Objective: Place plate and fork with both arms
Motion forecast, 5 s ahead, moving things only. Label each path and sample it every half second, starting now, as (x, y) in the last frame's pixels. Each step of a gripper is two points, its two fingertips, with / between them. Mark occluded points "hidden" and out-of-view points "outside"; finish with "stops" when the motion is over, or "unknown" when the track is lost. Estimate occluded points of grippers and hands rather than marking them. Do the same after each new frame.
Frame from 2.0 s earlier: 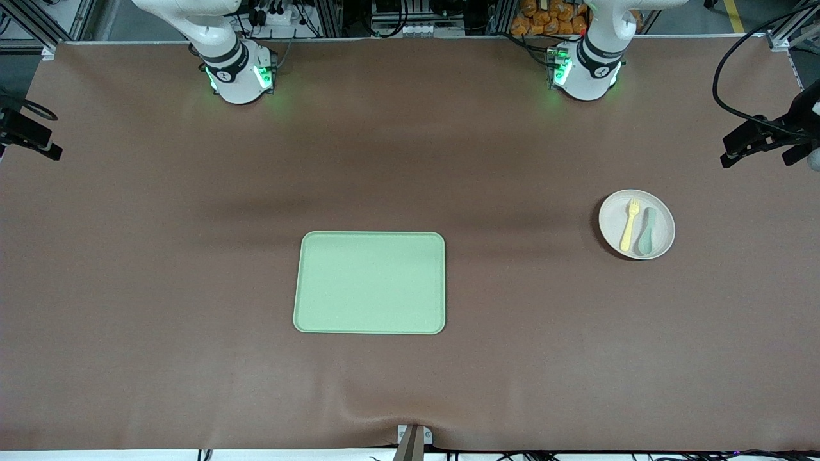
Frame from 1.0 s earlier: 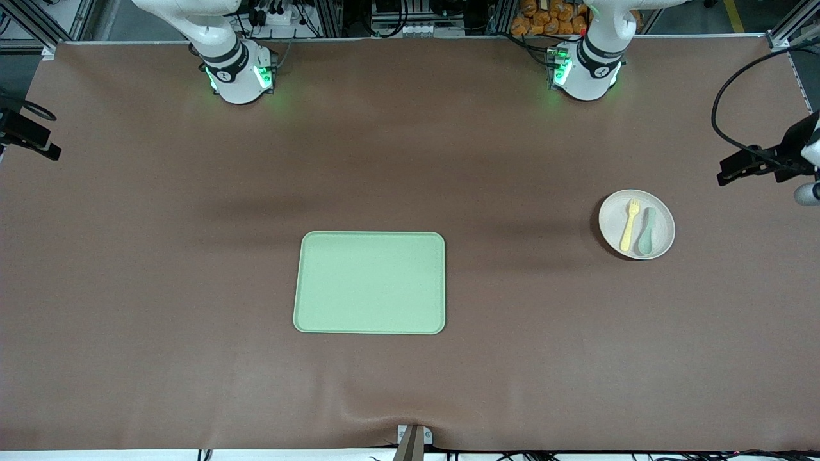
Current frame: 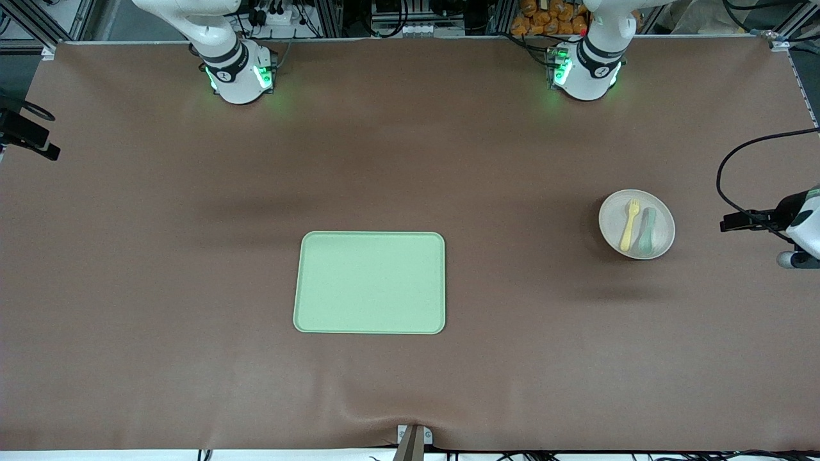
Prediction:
robot's left gripper: (724, 228)/(768, 228) (708, 236)/(748, 236) (688, 234)/(725, 236) (668, 235)/(701, 239) (670, 236)/(695, 240) (670, 236)/(693, 240) (669, 235)/(685, 238) (669, 235)/(680, 237) (673, 235)/(677, 236) (676, 234)/(677, 234) (669, 238)/(670, 238)

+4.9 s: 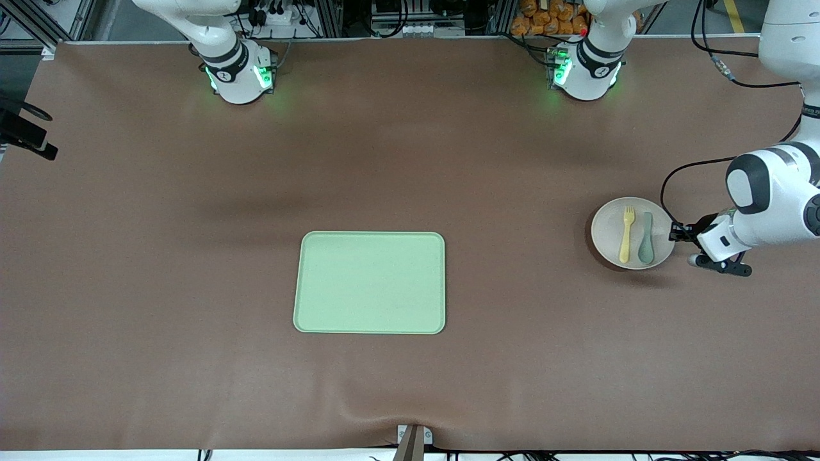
round beige plate: (633, 233) (618, 234) (565, 241) (512, 252) (462, 262) (418, 270) (394, 279) (383, 282) stops
yellow fork: (627, 234) (610, 236) (559, 242) (507, 253) (458, 264) (416, 271) (393, 280) (381, 284) stops
pale green spoon: (646, 239) (630, 241) (578, 246) (526, 256) (476, 264) (434, 270) (409, 279) (397, 283) stops
robot's left gripper: (672, 237)/(673, 238) (654, 241)/(656, 241) (601, 245)/(603, 246) (548, 253)/(550, 253) (498, 259)/(499, 259) (455, 263)/(456, 263) (430, 271)/(431, 271) (418, 276)/(420, 276) (413, 274)/(417, 274) (410, 279)/(438, 278) (433, 291)/(468, 291)
robot's right gripper: outside/(53, 155) outside/(53, 155) outside/(49, 155) outside/(49, 155) outside/(49, 155) outside/(48, 156) outside/(51, 164) (37, 183)/(86, 185) (83, 195)/(130, 193) (188, 240)/(226, 235) (290, 272)/(325, 261)

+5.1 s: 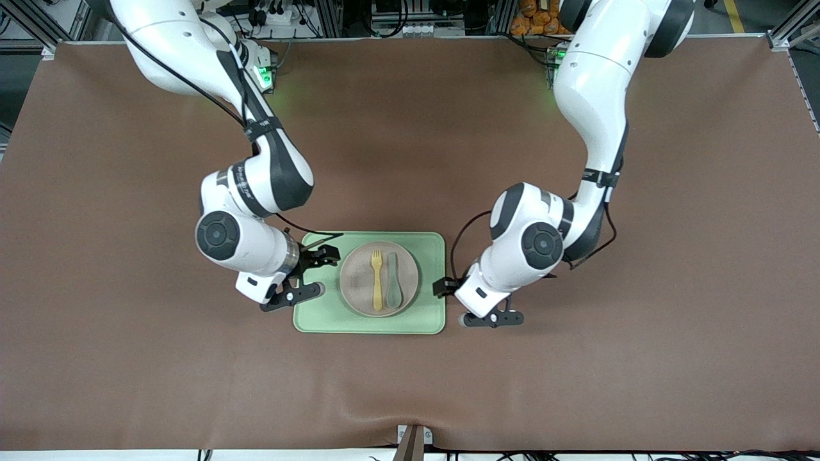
yellow fork: (377, 280) (377, 280) (377, 280) (377, 280) (377, 280) (377, 280) (376, 282) (372, 282) (367, 285) (357, 288) (339, 289)
robot's left gripper: (439, 294)/(474, 294) (487, 312)/(524, 311) (571, 309)/(612, 310) (652, 266)/(702, 267) (722, 211)/(775, 211) (752, 184)/(810, 185) (737, 147)/(796, 146) (726, 147)/(784, 147) (722, 150)/(779, 150) (719, 154)/(776, 154) (719, 155)/(775, 155)
robot's right gripper: (298, 275)/(333, 263) (320, 289)/(355, 280) (341, 279)/(376, 274) (349, 278)/(383, 273) (349, 277)/(383, 273) (351, 276)/(384, 271) (354, 277)/(380, 273) (364, 278)/(370, 277) (361, 281)/(367, 280) (358, 280)/(363, 280) (318, 289)/(324, 290)

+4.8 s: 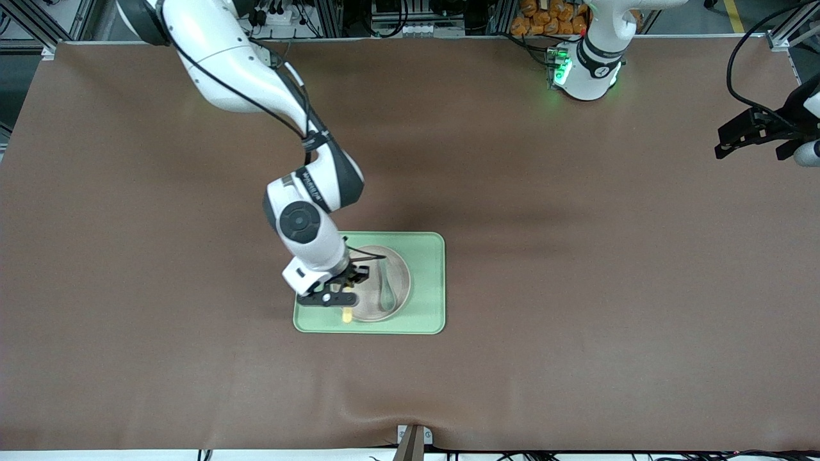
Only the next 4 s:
yellow fork: (347, 291) (326, 286) (315, 283) stops
robot's right gripper: (344, 285)/(349, 285) (308, 285)/(313, 285) (314, 275)/(319, 275) (315, 280)/(320, 280) (299, 282)/(326, 280) (229, 279)/(265, 277) (125, 232)/(164, 230) (39, 148)/(88, 146) (4, 120)/(58, 123)

